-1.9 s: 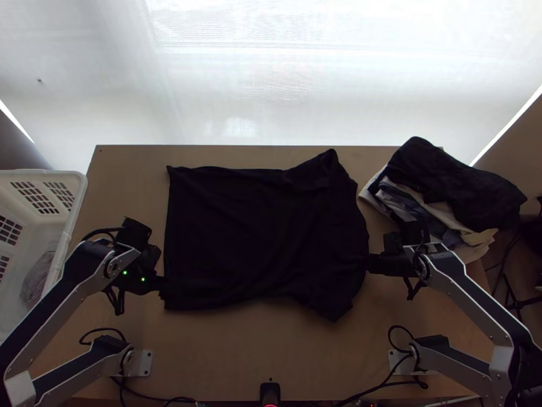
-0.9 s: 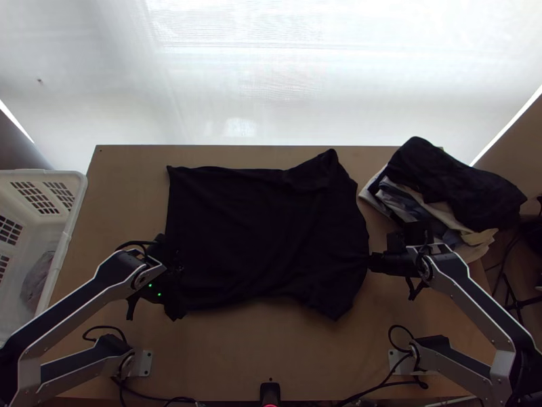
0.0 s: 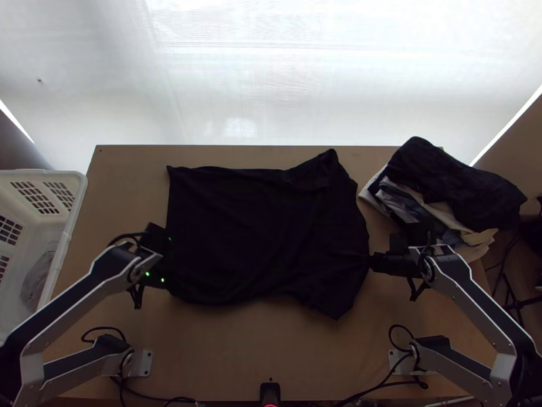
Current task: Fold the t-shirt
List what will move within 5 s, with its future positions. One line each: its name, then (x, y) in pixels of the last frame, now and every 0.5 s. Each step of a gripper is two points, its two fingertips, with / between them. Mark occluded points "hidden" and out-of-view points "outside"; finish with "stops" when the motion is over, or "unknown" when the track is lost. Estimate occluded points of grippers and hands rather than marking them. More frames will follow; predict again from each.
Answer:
black t-shirt: (267, 235) (270, 226) (265, 196) (274, 155) (282, 115) (284, 223) (277, 280) (277, 276) (278, 272) (278, 268) (276, 261)
robot's left gripper: (184, 284)/(184, 284) (174, 239)/(174, 239) (156, 189)/(156, 189) (142, 121)/(142, 121) (75, 66)/(75, 66) (15, 145)/(15, 145) (91, 186)/(91, 186) (151, 189)/(151, 189) (172, 183)/(172, 183) (178, 169)/(178, 169) (175, 168)/(175, 168)
robot's right gripper: (365, 262)/(365, 262) (372, 241)/(373, 241) (384, 167)/(384, 167) (379, 92)/(379, 92) (463, 29)/(464, 29) outside (433, 191)/(433, 191) (378, 190)/(378, 190) (359, 175)/(359, 175) (349, 164)/(349, 164) (346, 161)/(347, 161)

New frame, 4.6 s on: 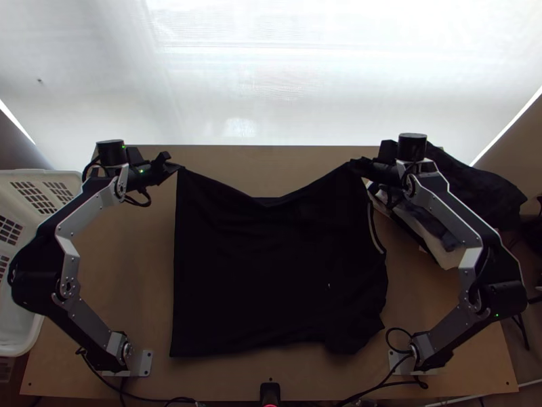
black t-shirt: (278, 267) (276, 259) stops
robot's left gripper: (179, 169)/(179, 169) (172, 168)/(172, 168) (162, 168)/(162, 168) (157, 175)/(171, 161) (153, 192)/(170, 180) (151, 194)/(169, 182) (152, 197)/(172, 185) (150, 197)/(170, 186) (151, 200)/(172, 190) (152, 259)/(180, 259) (158, 312)/(186, 324)
robot's right gripper: (348, 163)/(348, 163) (346, 161)/(347, 161) (347, 160)/(348, 161) (340, 160)/(360, 166) (363, 218)/(385, 231) (364, 263)/(386, 277) (365, 282)/(385, 295) (366, 294)/(377, 301) (370, 297)/(372, 298) stops

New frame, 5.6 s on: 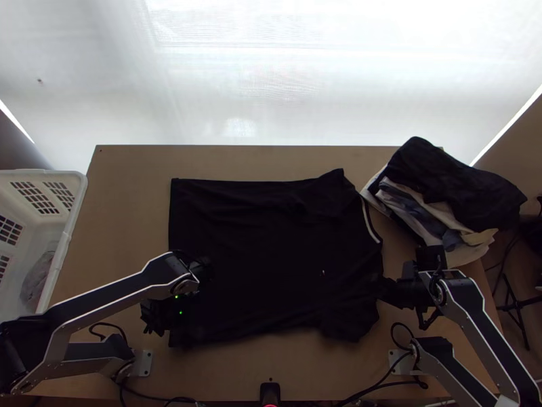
black t-shirt: (274, 258) (274, 257) (275, 256) (276, 252) (277, 249) (276, 242) (275, 236) (274, 230) (266, 195) (256, 145) (250, 127)
robot's left gripper: (159, 337)/(186, 353) (163, 340)/(186, 355) (184, 331)/(184, 331) (192, 300)/(192, 300) (180, 291)/(180, 291) (173, 284)/(173, 284) (169, 267)/(169, 267) (169, 251)/(169, 251) (145, 187)/(145, 187) (93, 96)/(93, 96) (34, 77)/(34, 77)
robot's right gripper: (372, 295)/(372, 295) (373, 294)/(373, 294) (374, 294)/(374, 294) (374, 294)/(374, 294) (376, 294)/(376, 294) (381, 279)/(381, 279) (381, 259)/(382, 259) (382, 243)/(382, 243) (391, 184)/(391, 184) (408, 86)/(408, 86) (457, 78)/(457, 78)

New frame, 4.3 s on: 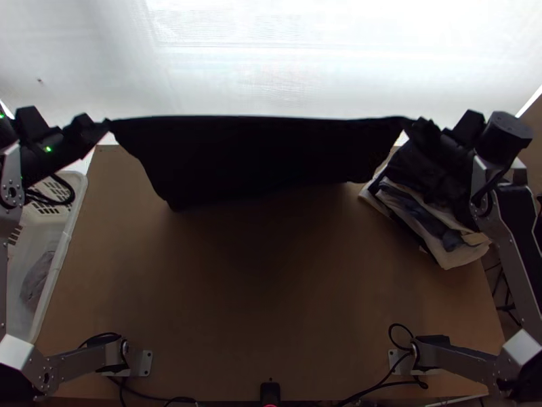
black t-shirt: (258, 157) (252, 128) (250, 207) (252, 295) (249, 270) (252, 256) (255, 241) (257, 238) (257, 250) stops
robot's left gripper: (111, 128)/(111, 128) (60, 67)/(60, 67) (17, 147)/(17, 147) (52, 194)/(52, 194) (106, 192)/(106, 192) (125, 170)/(125, 170) (136, 160)/(136, 160) (147, 181)/(147, 181) (153, 206)/(153, 206) (152, 221)/(168, 209) (147, 241)/(167, 228)
robot's right gripper: (400, 119)/(400, 120) (434, 57)/(434, 57) (474, 159)/(474, 159) (443, 201)/(443, 201) (384, 190)/(384, 190) (371, 165)/(371, 165) (369, 153)/(369, 153) (362, 178)/(362, 178) (357, 204)/(357, 204) (349, 209)/(356, 217) (341, 252)/(360, 270)

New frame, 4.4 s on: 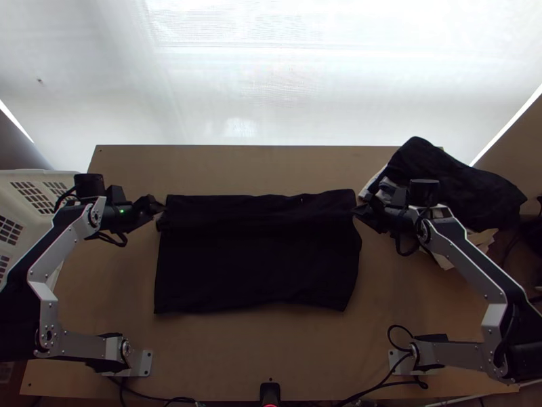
black t-shirt: (257, 251) (257, 251) (257, 251) (257, 251) (257, 251) (257, 251) (257, 251) (257, 251) (258, 248) (258, 244) (258, 240)
robot's left gripper: (152, 220)/(167, 209) (147, 234)/(166, 221) (146, 254)/(169, 245) (143, 250)/(168, 242) (140, 249)/(165, 241) (134, 286)/(162, 284) (139, 310)/(166, 320) (150, 312)/(169, 321) (167, 298)/(167, 298) (164, 277)/(164, 277) (160, 266)/(160, 266)
robot's right gripper: (350, 209)/(355, 215) (342, 238)/(360, 256) (344, 288)/(364, 304) (345, 296)/(355, 302) (343, 296)/(349, 299) (347, 299)/(347, 299) (347, 297)/(347, 297) (347, 295)/(347, 295) (348, 292)/(348, 292) (346, 280)/(346, 280) (350, 263)/(350, 263)

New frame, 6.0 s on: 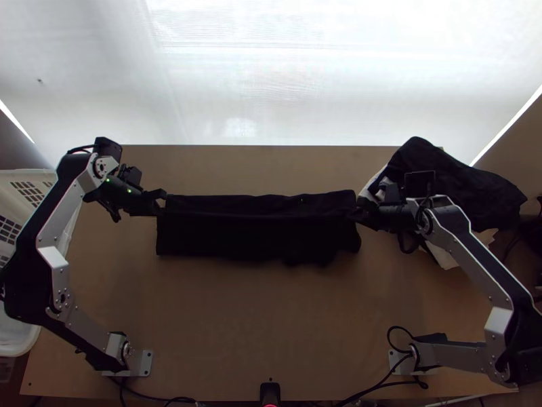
robot's left gripper: (162, 217)/(162, 217) (165, 212)/(165, 212) (166, 204)/(169, 203) (166, 204)/(172, 202) (152, 202)/(175, 193) (139, 208)/(159, 194) (139, 216)/(157, 202) (153, 229)/(171, 219) (157, 231)/(175, 223) (160, 224)/(178, 216) (162, 227)/(180, 221)
robot's right gripper: (346, 215)/(347, 215) (344, 200)/(344, 201) (339, 195)/(339, 195) (336, 196)/(338, 198) (325, 178)/(346, 191) (278, 197)/(304, 194) (251, 214)/(277, 210) (247, 217)/(271, 213) (248, 217)/(273, 213) (251, 216)/(276, 213) (253, 214)/(278, 212)

